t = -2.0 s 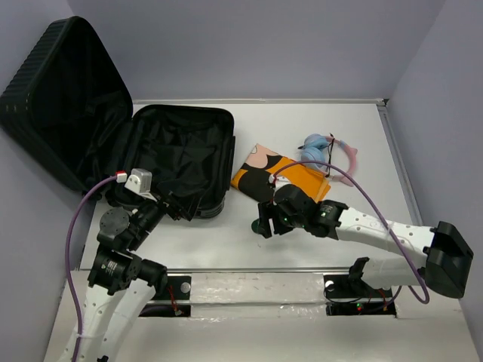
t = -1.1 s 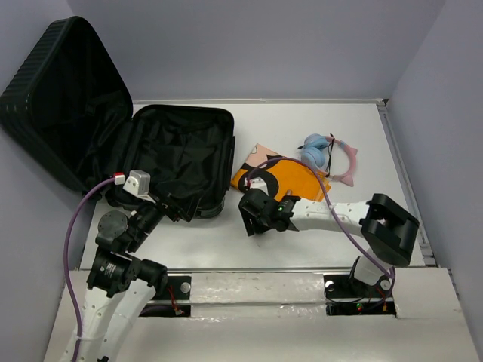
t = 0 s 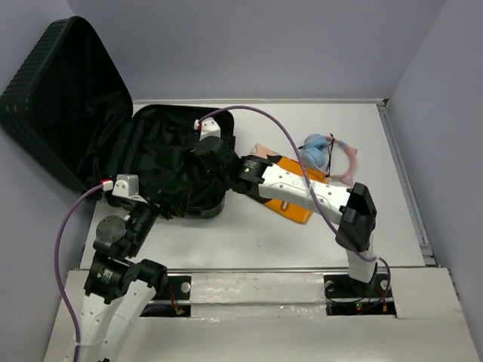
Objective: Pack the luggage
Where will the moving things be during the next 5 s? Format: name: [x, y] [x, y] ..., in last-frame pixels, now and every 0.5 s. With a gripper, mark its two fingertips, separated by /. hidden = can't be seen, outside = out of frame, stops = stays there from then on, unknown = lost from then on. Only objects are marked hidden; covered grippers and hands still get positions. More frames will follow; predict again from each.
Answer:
small rose-gold cosmetic tube: [287, 200] [287, 200] [289, 201] [222, 171] [146, 182] hidden hidden hidden hidden hidden hidden
pink and blue cat-ear headphones: [328, 158] [328, 158] [328, 158] [328, 158] [328, 158] [328, 158] [328, 154] [319, 130] [213, 157] [180, 168] [179, 168]
robot's right gripper: [190, 167]/[213, 159] [286, 180]/[301, 180] [289, 195]/[292, 195] [253, 157]/[258, 157] [227, 162]/[244, 161] [348, 159]/[362, 170] [350, 167]/[351, 167] [348, 143]/[349, 143] [218, 142]/[231, 143] [291, 157]/[310, 164] [307, 190]/[323, 197]

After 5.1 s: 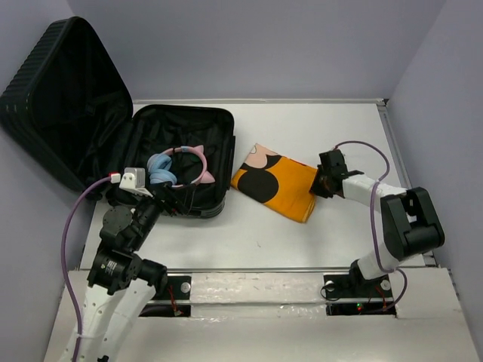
folded orange cartoon-print cloth: [278, 183] [292, 183] [305, 185] [309, 187] [312, 189] [309, 188] [299, 186] [271, 149] [178, 137] [174, 152] [174, 152]
robot's left gripper: [172, 181]/[195, 183] [192, 180]/[213, 184] [250, 174]/[275, 182] [270, 160]/[292, 167] [269, 167]/[288, 173] [284, 170]/[286, 171] [274, 174]/[275, 175] [266, 132]/[267, 132] [124, 140]/[147, 127] [75, 174]/[99, 150] [65, 199]/[84, 172]
robot's right gripper: [311, 191]/[313, 192] [328, 183]/[328, 183] [345, 185]/[345, 185] [339, 186]/[339, 186] [341, 184]/[359, 195] [334, 193]/[350, 205] [320, 187]/[320, 187] [296, 151]/[296, 152] [197, 120]/[205, 124] [189, 134]/[204, 135] [210, 139]/[226, 132]

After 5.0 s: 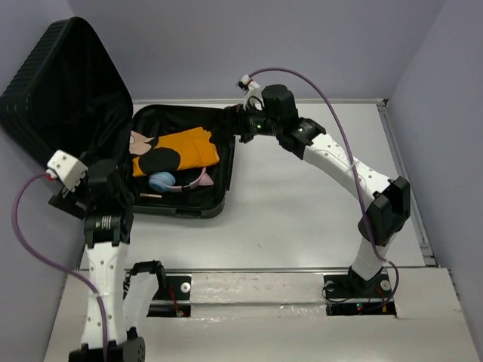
black hard-shell suitcase: [117, 124] [117, 124] [131, 124] [163, 129] [177, 139] [184, 149] [194, 153] [221, 147] [253, 140] [250, 141] [246, 142]
robot's left gripper: [65, 199]/[84, 171] [61, 173]/[65, 169] [85, 163]/[85, 162] [155, 170]/[156, 170] [208, 166]/[237, 176] [135, 136]/[161, 124] [126, 177]/[146, 161] [195, 181]/[212, 171] [198, 117]/[222, 107] [150, 118]/[166, 102] [176, 148]/[188, 132]
robot's right gripper: [210, 140]/[226, 132] [227, 186]/[243, 181] [227, 184]/[228, 184] [233, 184]/[233, 184] [264, 186]/[264, 186] [258, 179]/[271, 176] [257, 183]/[273, 176] [276, 169]/[296, 165] [318, 154]/[318, 154] [318, 159]/[318, 159] [309, 150]/[309, 150]

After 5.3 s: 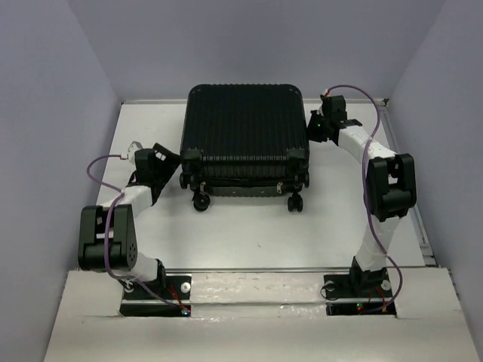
black hard-shell suitcase: [244, 143] [232, 144] [232, 143] [232, 142] [235, 139] [239, 136] [241, 134] [241, 134] [241, 134] [244, 133] [247, 132]
robot's left gripper: [169, 174]/[181, 157] [181, 201]/[198, 188] [187, 182]/[204, 172] [233, 204]/[253, 204] [257, 198]/[275, 198] [279, 179]/[298, 181] [262, 192]/[282, 193] [261, 191]/[279, 192] [264, 186]/[276, 186] [287, 181]/[291, 181] [285, 169]/[308, 171]
robot's right gripper: [301, 137]/[301, 137] [272, 93]/[285, 98] [282, 113]/[283, 113] [271, 202]/[272, 202] [269, 202]/[274, 198] [270, 195]/[277, 190] [268, 190]/[274, 185] [263, 188]/[268, 183] [265, 186]/[265, 186] [267, 196]/[267, 196] [267, 187]/[267, 187]

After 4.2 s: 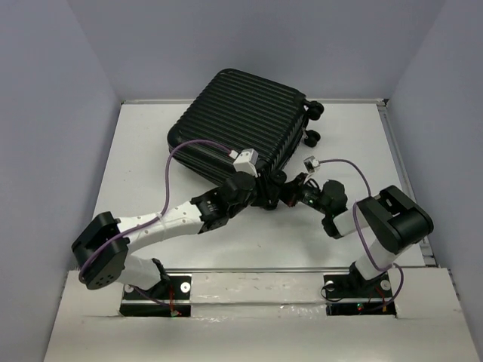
black hard-shell suitcase: [242, 134] [245, 132] [248, 131] [250, 132] [247, 133] [239, 132] [247, 142] [262, 155] [270, 167] [271, 167] [267, 161]
robot's left gripper: [270, 188]/[278, 187] [292, 178]/[295, 178] [270, 151]/[294, 153] [156, 128]/[176, 117] [188, 128]/[200, 118] [182, 128]/[195, 120] [175, 154]/[189, 146] [194, 180]/[208, 175] [202, 189]/[217, 186] [199, 181]/[218, 179] [204, 186]/[223, 184]
robot's right gripper: [269, 189]/[269, 189] [266, 194]/[266, 194] [266, 193]/[266, 193] [262, 196]/[262, 196] [260, 199]/[260, 199] [232, 192]/[232, 192] [217, 198]/[217, 198] [224, 217]/[224, 217] [215, 260]/[225, 241] [287, 151]/[311, 150] [292, 142]/[313, 146]

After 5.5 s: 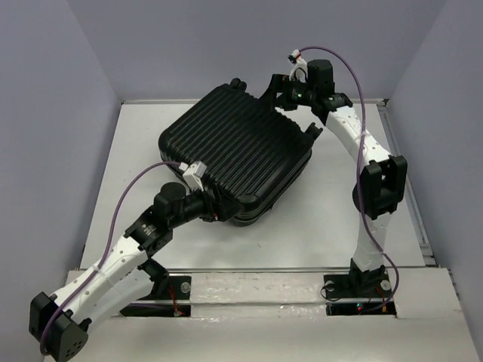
black hard-shell suitcase: [238, 152] [240, 149] [240, 149] [240, 149] [240, 148] [243, 146] [252, 142] [253, 143] [246, 151] [247, 153] [249, 155]
robot's left gripper: [226, 204]/[242, 205] [219, 182]/[237, 183] [217, 210]/[224, 209] [224, 214]/[229, 213] [229, 216]/[234, 215] [238, 211]/[244, 210] [236, 202]/[246, 200] [218, 155]/[237, 151] [167, 112]/[186, 101] [182, 115]/[200, 108] [192, 115]/[192, 115]
robot's right gripper: [255, 104]/[270, 104] [289, 166]/[289, 166] [270, 213]/[274, 209] [267, 203]/[275, 198] [266, 202]/[267, 201] [255, 210]/[255, 210] [244, 216]/[244, 216] [243, 218]/[243, 218] [238, 226]/[238, 226] [243, 231]/[243, 231] [252, 227]/[252, 227]

